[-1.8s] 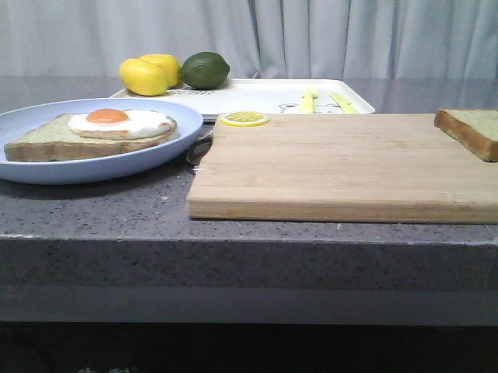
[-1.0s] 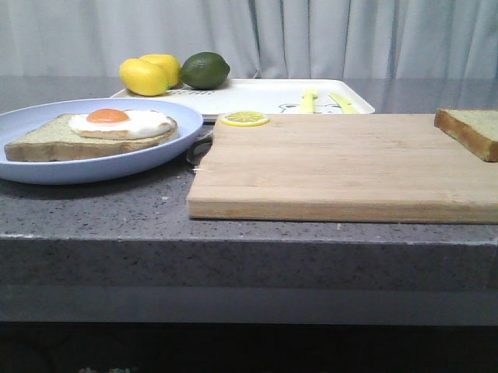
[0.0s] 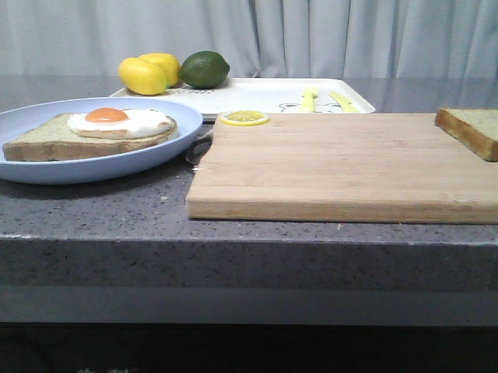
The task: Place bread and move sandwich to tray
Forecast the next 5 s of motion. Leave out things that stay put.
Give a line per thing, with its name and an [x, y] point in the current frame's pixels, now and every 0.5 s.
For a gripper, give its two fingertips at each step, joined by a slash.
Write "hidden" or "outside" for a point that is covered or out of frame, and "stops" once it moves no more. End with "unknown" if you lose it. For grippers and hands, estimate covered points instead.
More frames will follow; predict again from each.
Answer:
bread slice: [476, 132] [476, 132] [476, 132] [476, 132] [476, 132] [475, 131] [443, 109] [292, 42] [68, 56] [87, 104] [97, 107]
right gripper: outside outside outside outside outside outside outside outside [119, 23]/[138, 33] [137, 71]/[154, 83] [158, 88]/[176, 106]

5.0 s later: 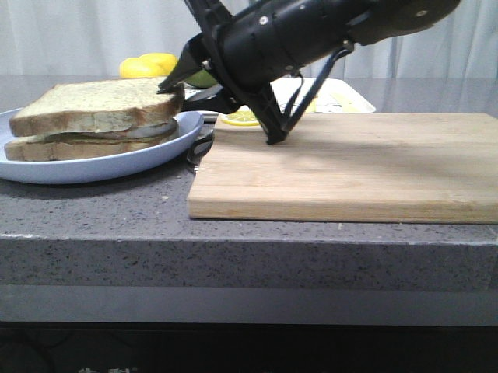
bread slice: [97, 107] [100, 106] [102, 106] [102, 106] [102, 106] [102, 106] [100, 105] [90, 99] [80, 94] [108, 46] [173, 23]
light blue plate: [89, 141] [89, 141] [89, 141] [89, 141] [89, 141] [89, 141] [88, 141] [80, 138] [73, 135] [88, 76] [151, 45]
bread slice: [89, 140] [89, 140] [89, 140] [89, 140] [89, 140] [89, 140] [87, 139] [77, 134] [66, 129] [80, 70] [147, 43]
fried egg: [121, 123] [121, 123] [121, 123] [121, 123] [121, 123] [121, 123] [121, 123] hidden hidden hidden [205, 46]
left gripper: outside outside outside outside outside outside outside outside outside [17, 16]/[8, 28] [84, 29]/[74, 37]

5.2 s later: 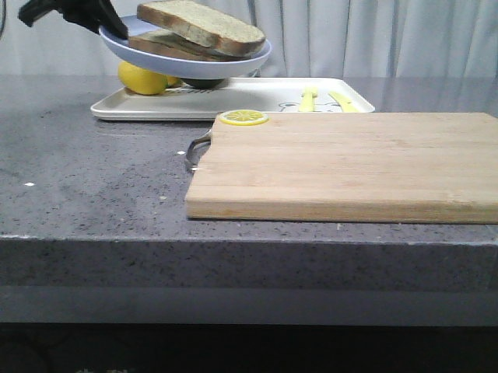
bread slice: [202, 27] [234, 55] [236, 62] [238, 68] [243, 72] stops
light blue plate: [185, 50] [220, 78] [223, 84] [225, 89] [229, 92] stops
bread slice: [183, 49] [217, 77] [221, 83] [224, 88] [228, 89] stops
fried egg: [205, 46] [237, 73] [240, 78] [243, 82] stops
left gripper: [127, 37]/[117, 44] [166, 69]/[156, 75] [169, 79]/[159, 84] [170, 73]/[157, 80] [166, 43]/[146, 58] [162, 17]/[155, 22] outside outside outside outside outside

